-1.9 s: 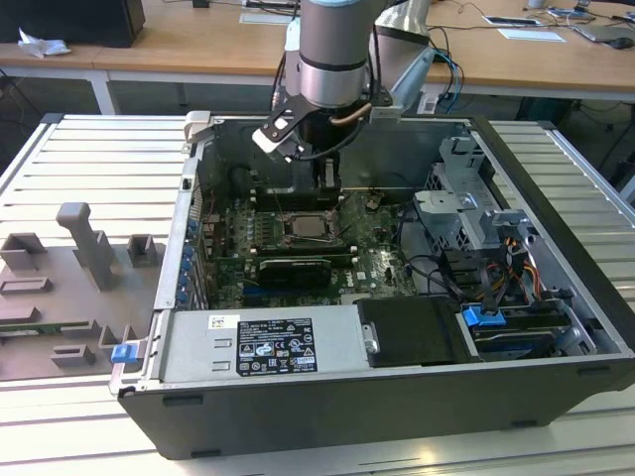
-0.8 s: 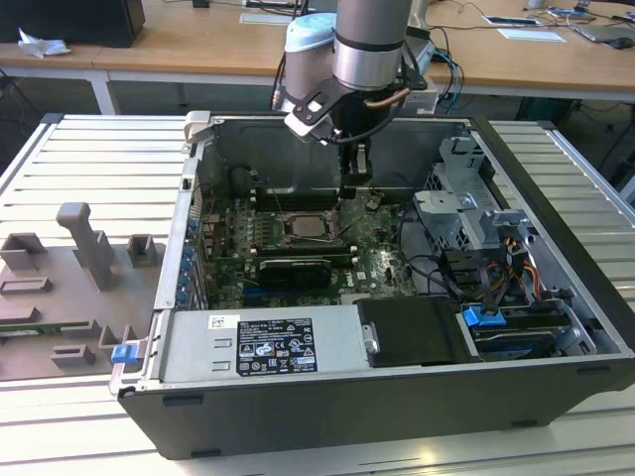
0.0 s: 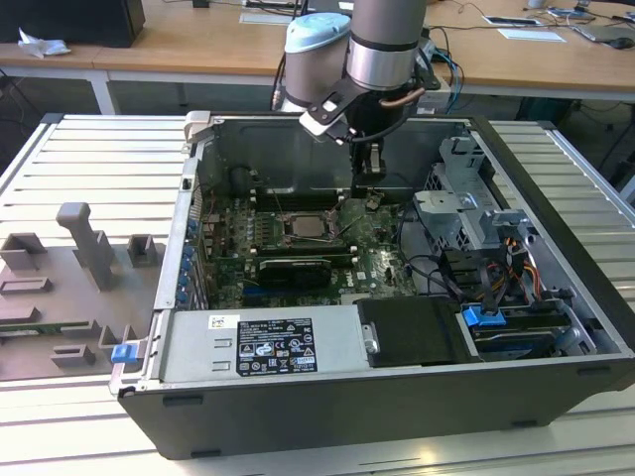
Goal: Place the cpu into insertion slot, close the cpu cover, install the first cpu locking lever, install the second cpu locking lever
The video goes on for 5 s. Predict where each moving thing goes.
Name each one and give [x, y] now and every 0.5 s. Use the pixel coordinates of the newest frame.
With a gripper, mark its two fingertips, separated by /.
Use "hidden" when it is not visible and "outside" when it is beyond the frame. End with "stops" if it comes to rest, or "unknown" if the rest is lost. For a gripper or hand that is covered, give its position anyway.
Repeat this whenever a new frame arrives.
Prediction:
metal CPU socket cover: [338, 212] [338, 212] [338, 212] [338, 212] [338, 212] [338, 212] [336, 212] [334, 212] [332, 211] [329, 211] [317, 220]
gripper: [358, 198]/[358, 198] [362, 198]/[362, 198] [364, 198]/[364, 198] [370, 199]/[370, 199] [374, 203]/[374, 203] [371, 204]/[371, 203] [366, 204]/[366, 204] [362, 204]/[362, 204] [358, 204]/[358, 204] [349, 204]/[349, 204] [343, 205]/[343, 204]

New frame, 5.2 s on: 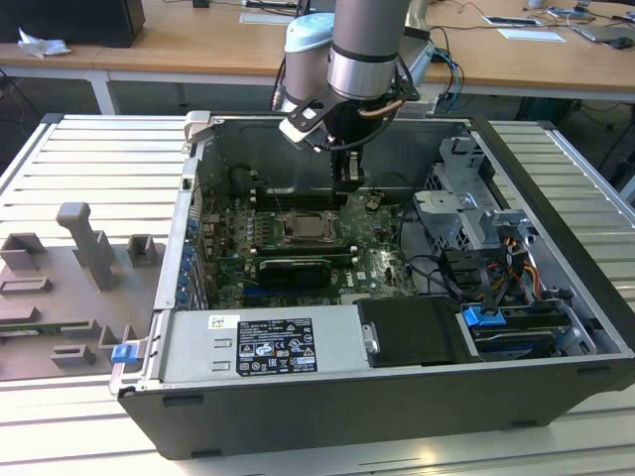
gripper: [340, 205]/[340, 204] [333, 206]/[333, 205] [327, 209]/[327, 208] [321, 210]/[321, 209] [315, 211]/[315, 211] [309, 215]/[309, 215] [309, 216]/[309, 216] [308, 215]/[308, 215] [308, 209]/[308, 209] [309, 202]/[309, 201] [310, 194]/[310, 194]

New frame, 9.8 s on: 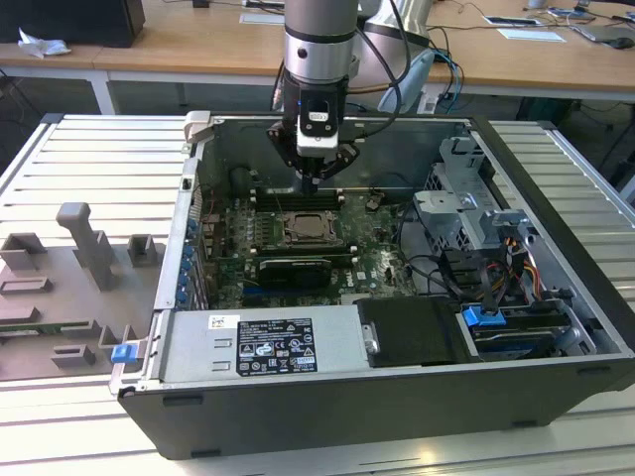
gripper: [310, 196]/[309, 196] [310, 196]/[309, 196] [310, 196]/[309, 196] [311, 196]/[310, 196] [311, 197]/[310, 197] [310, 195]/[310, 195] [309, 190]/[309, 190] [308, 190]/[308, 190] [301, 190]/[301, 190] [290, 192]/[290, 192] [278, 193]/[278, 193]

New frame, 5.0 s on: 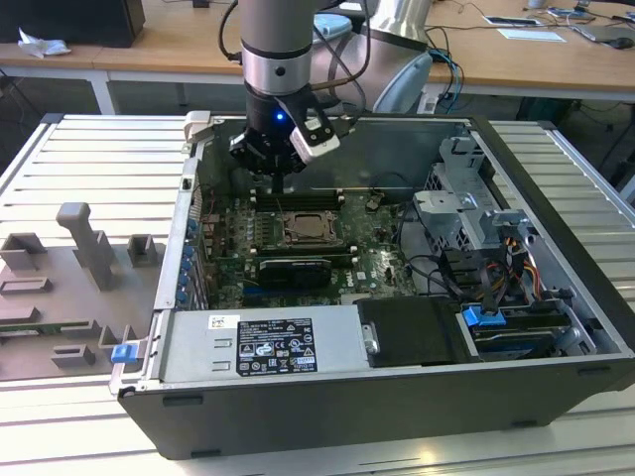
thin metal CPU locking lever: [278, 201] [278, 201] [278, 201] [278, 201] [279, 201] [284, 200] [298, 202] [303, 203] stops
gripper: [278, 193]/[278, 193] [270, 195]/[270, 195] [262, 195]/[262, 195] [262, 193]/[261, 193] [266, 190]/[266, 190] [278, 189]/[277, 189] [294, 189]/[294, 189] [305, 192]/[305, 192] [306, 198]/[305, 198] [308, 200]/[307, 200] [311, 201]/[311, 202]

